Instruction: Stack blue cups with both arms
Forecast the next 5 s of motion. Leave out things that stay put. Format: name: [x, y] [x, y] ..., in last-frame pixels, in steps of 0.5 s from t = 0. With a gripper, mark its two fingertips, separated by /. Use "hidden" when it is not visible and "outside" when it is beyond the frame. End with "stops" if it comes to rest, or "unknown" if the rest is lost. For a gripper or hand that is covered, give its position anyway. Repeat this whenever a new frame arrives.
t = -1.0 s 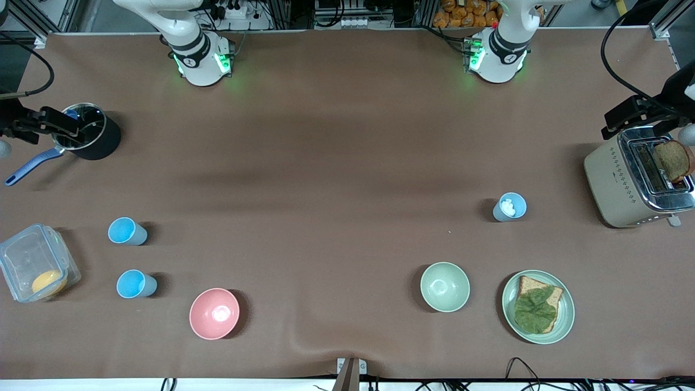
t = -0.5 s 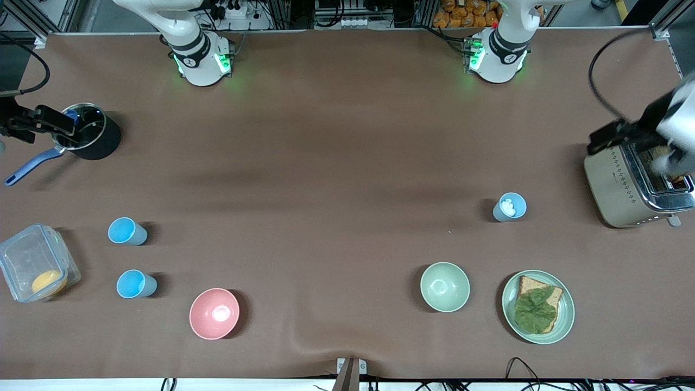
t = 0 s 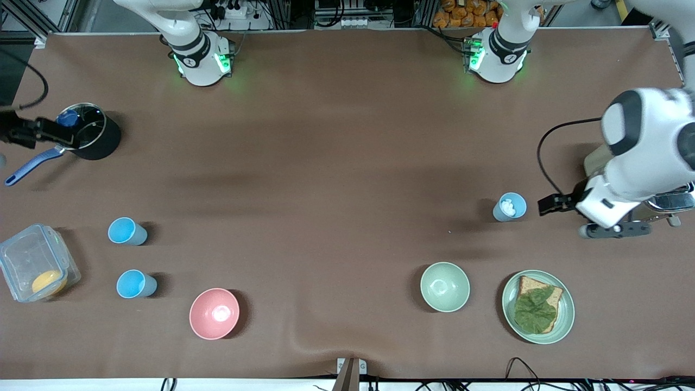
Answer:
blue cup: [127, 231] [127, 231] [127, 231] [127, 231] [127, 231] [128, 231] [129, 229] [143, 218] [205, 204] [271, 186] [332, 167]
pale blue cup with white contents: [509, 207] [509, 207] [509, 207] [499, 211] [441, 205] [377, 192] [352, 179] stops
robot's left gripper: [541, 213]/[576, 211] [519, 211]/[548, 209] [515, 211]/[534, 210] [506, 212]/[507, 212] [455, 213]/[456, 212] [385, 191]/[386, 191] [361, 177]/[362, 177] [344, 181]/[361, 179] [380, 179]/[413, 171] [511, 178]/[549, 168] [554, 162]/[596, 155]
robot's right gripper: [37, 146]/[78, 146] [71, 195]/[104, 195] [95, 213]/[124, 213] [96, 226]/[125, 225] [96, 234]/[125, 231] [106, 233]/[122, 230] [115, 231]/[116, 231] [126, 220]/[127, 220] [189, 205]/[190, 205] [261, 186]/[262, 186] [322, 160]/[323, 160]

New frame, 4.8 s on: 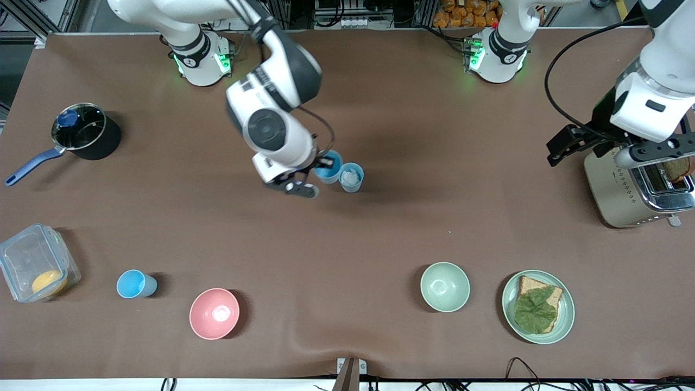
blue cup: [328, 166] [340, 168] [350, 166] [351, 171] stops
robot's left gripper: [552, 163]/[593, 154] [563, 163]/[606, 156] [574, 160]/[616, 152] [571, 162]/[613, 154] [570, 163]/[612, 155] [570, 163]/[612, 155] [569, 159]/[612, 153] [570, 158]/[614, 152] [571, 155]/[615, 149] [586, 153]/[629, 145] [586, 153]/[629, 145]
robot's right gripper: [315, 164]/[316, 164] [327, 165]/[328, 165] [338, 162]/[339, 162] [340, 164]/[341, 165] [309, 171]/[329, 177] [216, 182]/[248, 189] [138, 187]/[170, 187] [102, 169]/[136, 168] [48, 145]/[90, 145] [52, 131]/[94, 131] [54, 133]/[96, 133]

